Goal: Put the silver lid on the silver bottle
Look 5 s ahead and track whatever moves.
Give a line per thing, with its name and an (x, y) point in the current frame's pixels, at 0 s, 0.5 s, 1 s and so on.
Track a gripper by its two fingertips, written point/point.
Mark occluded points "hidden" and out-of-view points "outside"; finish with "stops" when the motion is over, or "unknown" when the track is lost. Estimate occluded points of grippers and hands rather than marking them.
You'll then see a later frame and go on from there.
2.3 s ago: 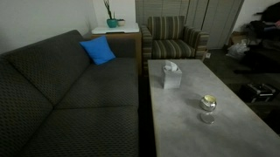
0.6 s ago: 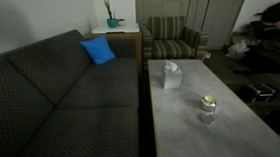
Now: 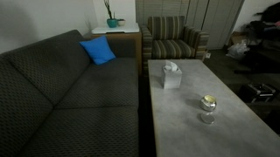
gripper: outside outside outside outside (249, 4)/(257, 0) (230, 24)/(236, 22) (228, 23)/(236, 19) (211, 37)/(209, 32) (208, 38)/(204, 33) (203, 62)/(190, 57) (203, 68)/(190, 64)

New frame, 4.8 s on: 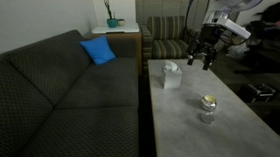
gripper: (204, 70)/(190, 65) (203, 68)/(190, 64) (205, 71)/(190, 67) (206, 81)/(190, 78) (210, 90)/(194, 88) (211, 92)/(194, 90) (213, 97)/(195, 95) (219, 106)/(201, 105) (223, 105)/(206, 105) (224, 105)/(206, 105) (227, 108)/(209, 109)

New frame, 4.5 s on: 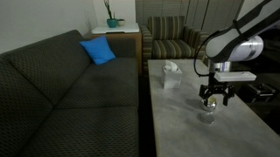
gripper: (224, 105)/(206, 106) (227, 108)/(209, 110) (228, 109)/(210, 111) (229, 108)/(212, 111) (231, 108)/(215, 113) (239, 114)/(225, 121) (237, 114)/(223, 120) (220, 114)/(204, 119) (221, 117)/(204, 121) (221, 112)/(207, 116) (219, 111)/(206, 115)

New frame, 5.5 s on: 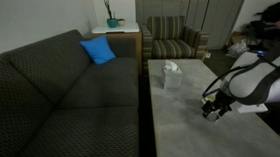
gripper: (219, 115)/(205, 117) (219, 111)/(203, 111) (221, 112)/(205, 112) (221, 112)/(205, 112) (222, 110)/(206, 110) (223, 110)/(207, 111) (224, 110)/(208, 111) (224, 109)/(208, 111) (224, 110)/(209, 112) (226, 123)/(211, 124) (226, 124)/(211, 125)

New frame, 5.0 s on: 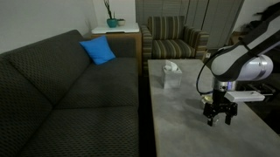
gripper: (226, 124)/(211, 125) (221, 120)/(205, 123) (223, 129)/(205, 132) (231, 122)/(213, 125) (224, 113)/(208, 115) (218, 113)/(203, 114) (219, 113)/(203, 114) (221, 116)/(205, 116) (219, 115)/(207, 115) (213, 114)/(208, 115) (212, 115)/(209, 115)

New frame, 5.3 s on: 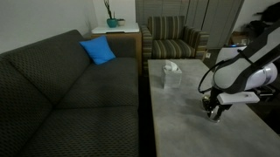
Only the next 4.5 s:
silver lid: (213, 117) (213, 122) (212, 122) (207, 121) (206, 120) (206, 120) (211, 122) stops
gripper: (218, 115)/(209, 116) (225, 118)/(208, 120) (223, 118)/(207, 120) (217, 117)/(201, 120) (216, 116)/(200, 118) (218, 115)/(201, 118) (225, 118)/(206, 121) (232, 116)/(213, 120) (230, 109)/(214, 114) (230, 106)/(214, 108)

